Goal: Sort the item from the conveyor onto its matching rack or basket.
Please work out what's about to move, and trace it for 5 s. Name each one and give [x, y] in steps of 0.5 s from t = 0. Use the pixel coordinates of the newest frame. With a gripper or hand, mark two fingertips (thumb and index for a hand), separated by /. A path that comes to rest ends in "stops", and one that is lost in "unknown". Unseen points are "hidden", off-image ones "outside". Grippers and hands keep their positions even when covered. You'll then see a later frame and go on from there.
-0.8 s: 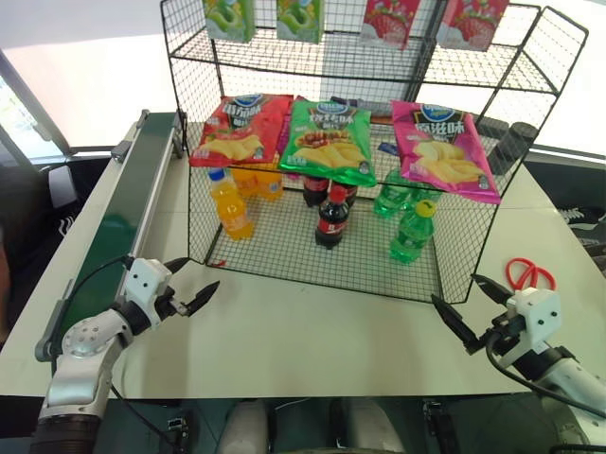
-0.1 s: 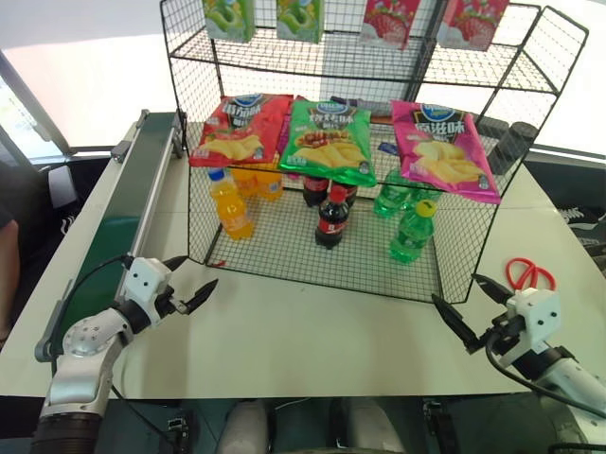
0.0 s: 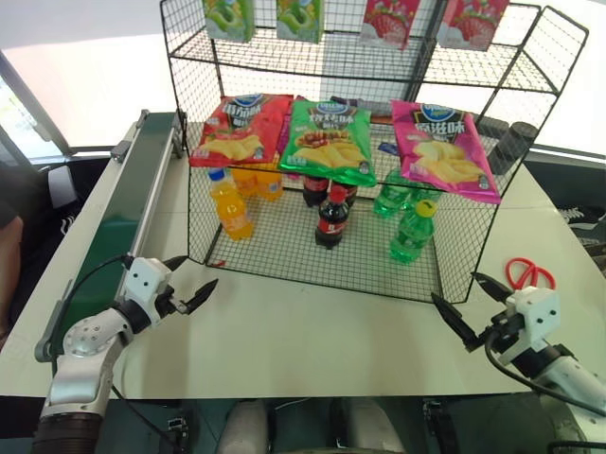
green soda bottle with yellow cap: [413, 233] [413, 233] [413, 233] [413, 233] [371, 244] [257, 203] [167, 121] [129, 102] [125, 124] [117, 148] [102, 178]
left gripper: [188, 255]/[219, 279] [188, 255]/[219, 279] [188, 255]/[217, 278] [190, 255]/[220, 279] [192, 250]/[223, 273] [186, 249]/[219, 270] [170, 252]/[205, 270] [139, 252]/[179, 262] [99, 252]/[147, 249] [78, 249]/[130, 240] [77, 247]/[128, 239]
right gripper: [431, 292]/[471, 272] [431, 290]/[471, 271] [425, 286]/[464, 266] [419, 283]/[458, 263] [419, 282]/[458, 262] [413, 279]/[451, 259] [398, 273]/[433, 251] [367, 279]/[398, 252] [325, 293]/[351, 258] [302, 301]/[324, 261] [303, 300]/[325, 260]
human hand: outside outside [295, 234]/[334, 226] [369, 225]/[403, 221] [365, 232]/[391, 222] [229, 185]/[252, 167] [143, 102]/[158, 92] [85, 129]/[90, 130] [46, 229]/[39, 242] [22, 290]/[7, 310] [22, 292]/[6, 311]

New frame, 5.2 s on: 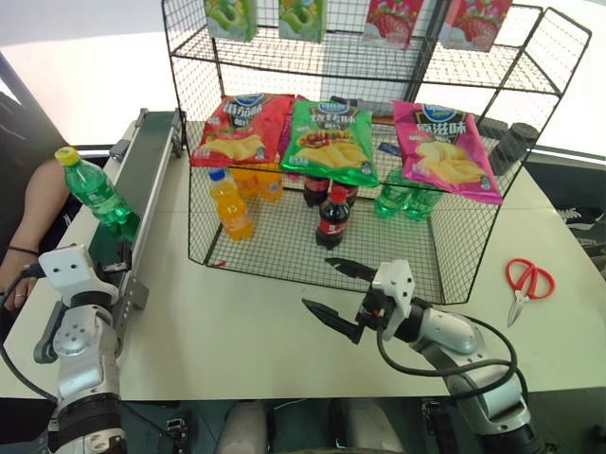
green soda bottle with yellow cap: [97, 190] [77, 230] [72, 239] [200, 227] [286, 249] [316, 261] [322, 265] [350, 252] [391, 243] [408, 235] [409, 231]
left gripper: [74, 247]/[125, 240] [69, 242]/[117, 233] [62, 247]/[105, 235] [182, 236]/[226, 238] [270, 247]/[306, 270] [305, 257]/[334, 292] [311, 252]/[338, 296] [296, 245]/[319, 283] [267, 237]/[293, 269] [265, 234]/[291, 267] [270, 242]/[294, 276]
right gripper: [302, 300]/[325, 259] [299, 292]/[322, 254] [298, 294]/[321, 255] [304, 295]/[326, 253] [299, 283]/[322, 244] [300, 285]/[324, 245] [299, 276]/[327, 244] [326, 254]/[364, 233] [370, 236]/[409, 227] [389, 225]/[430, 226] [392, 218]/[432, 220]
human hand: [23, 292]/[8, 311] [24, 291]/[9, 311] [24, 291]/[9, 310] [19, 299]/[3, 315] [16, 303]/[2, 318] stops

